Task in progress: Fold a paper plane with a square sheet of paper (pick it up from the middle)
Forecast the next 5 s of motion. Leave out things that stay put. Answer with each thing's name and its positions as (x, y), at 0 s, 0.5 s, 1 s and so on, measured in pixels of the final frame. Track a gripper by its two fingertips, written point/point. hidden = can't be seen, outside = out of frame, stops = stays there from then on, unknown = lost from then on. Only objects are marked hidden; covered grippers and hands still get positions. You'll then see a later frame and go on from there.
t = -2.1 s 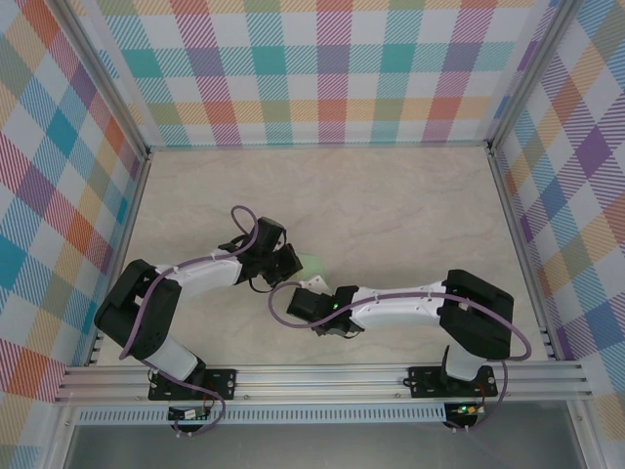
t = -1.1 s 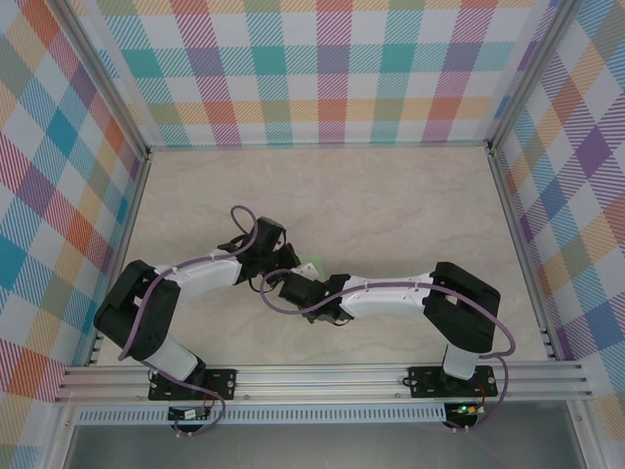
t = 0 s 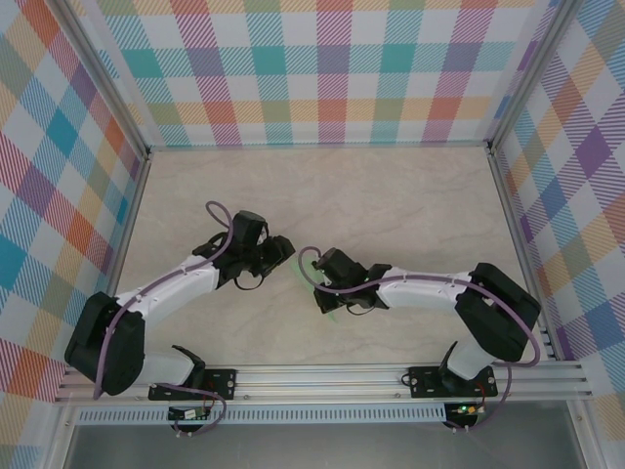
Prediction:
robot's left gripper: (280, 261)/(291, 251) (275, 267)/(286, 258) (274, 274)/(284, 266) (276, 278)/(285, 271) (292, 271)/(300, 266) (308, 277)/(316, 272) (308, 277)/(317, 273) (306, 276)/(316, 271) (304, 280)/(313, 275) (311, 279)/(320, 275) (311, 281)/(320, 277)

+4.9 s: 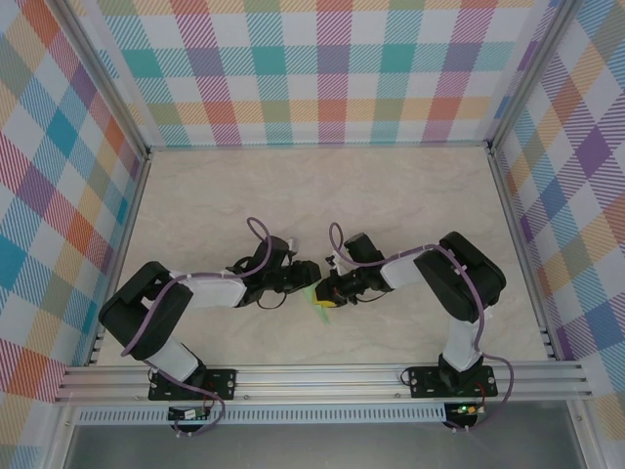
robot's right gripper: (313, 301)/(315, 302) (313, 300)/(315, 302) (315, 301)/(315, 301) (315, 300)/(315, 300) (315, 299)/(316, 300) (315, 298)/(317, 299) (318, 301)/(320, 303) (317, 305)/(321, 307) (320, 311)/(322, 312) (320, 312)/(323, 313) (322, 317)/(324, 318)

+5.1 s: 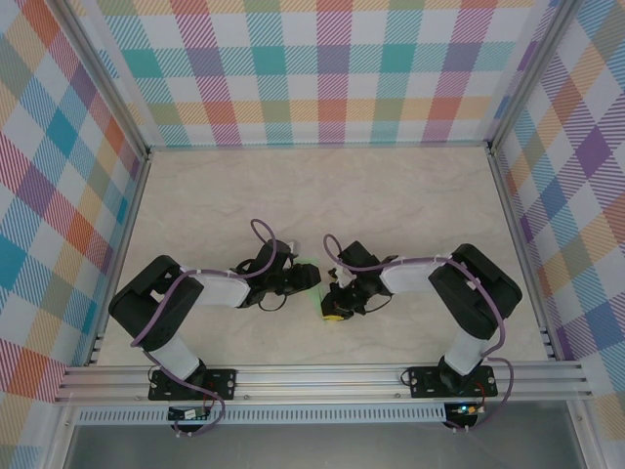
robot's right gripper: (322, 318)/(324, 318) (322, 319)/(325, 319) (324, 319)/(327, 320) (326, 321)/(328, 321) (331, 321)/(334, 322) (314, 307)/(316, 308) (317, 311)/(319, 312) (322, 315)/(324, 315) (326, 318)/(327, 319) (317, 314)/(319, 314) (324, 323)/(327, 323)

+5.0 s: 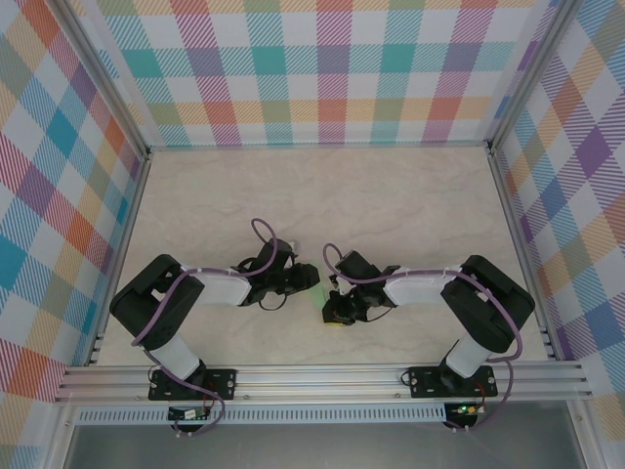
robot's left gripper: (310, 281)/(318, 278) (310, 281)/(319, 278) (311, 281)/(319, 279) (311, 281)/(319, 278) (309, 280)/(320, 277) (307, 279)/(317, 276) (310, 282)/(316, 280) (306, 279)/(310, 278) (301, 273)/(305, 271) (296, 265)/(300, 263) (286, 255)/(291, 252)
robot's right gripper: (324, 323)/(327, 323) (328, 324)/(331, 325) (331, 322)/(333, 322) (317, 307)/(320, 307) stops

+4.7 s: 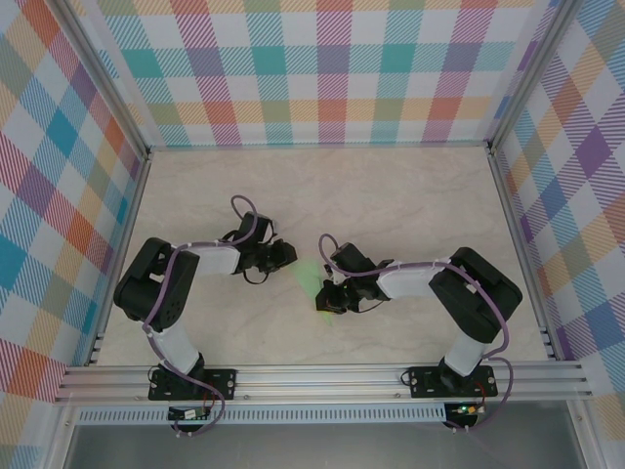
robot's left gripper: (290, 260)/(295, 257) (283, 249)/(289, 246) (296, 262)/(301, 260) (306, 273)/(311, 271) (307, 276)/(311, 274) (307, 275)/(311, 274) (307, 275)/(311, 274) (307, 275)/(311, 274) (307, 275)/(312, 274) (302, 260)/(316, 256) (283, 272)/(304, 267)
robot's right gripper: (318, 311)/(319, 311) (316, 310)/(318, 311) (316, 310)/(317, 311) (316, 310)/(317, 311) (316, 310)/(318, 310) (320, 313)/(322, 314) (330, 329)/(333, 330) (314, 312)/(317, 312) (331, 331)/(335, 331) (352, 311)/(360, 312) (357, 294)/(368, 295)

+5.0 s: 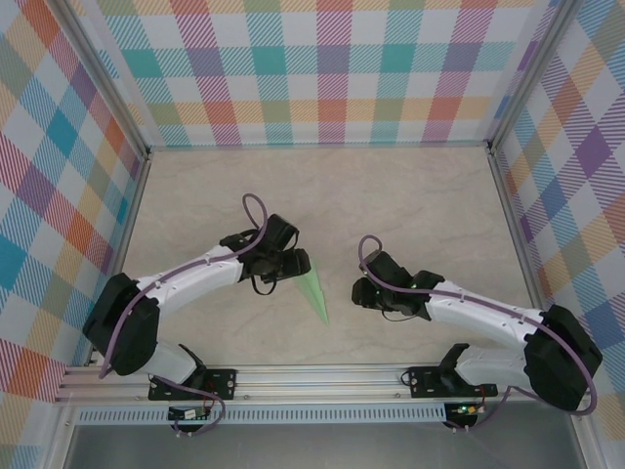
green folded paper: (311, 284) (311, 284) (309, 283) (310, 284) (311, 285) (310, 288) (310, 289) (310, 289) (313, 279) (317, 270) (322, 253)
robot's left gripper: (283, 272)/(304, 267) (288, 276)/(306, 272) (282, 281)/(289, 279) (280, 282)/(289, 280) (289, 278)/(303, 274) (289, 283)/(290, 283) (289, 283)/(289, 283) (289, 283)/(289, 283) (288, 284)/(288, 284) (282, 276)/(290, 272) (257, 277)/(269, 271)
robot's right gripper: (357, 294)/(368, 295) (346, 296)/(358, 298) (325, 294)/(337, 296) (315, 289)/(329, 292) (317, 287)/(332, 290) (312, 288)/(328, 292) (304, 290)/(319, 292) (300, 294)/(313, 294) (304, 299)/(312, 299) (310, 295)/(311, 294) (323, 260)/(325, 260)

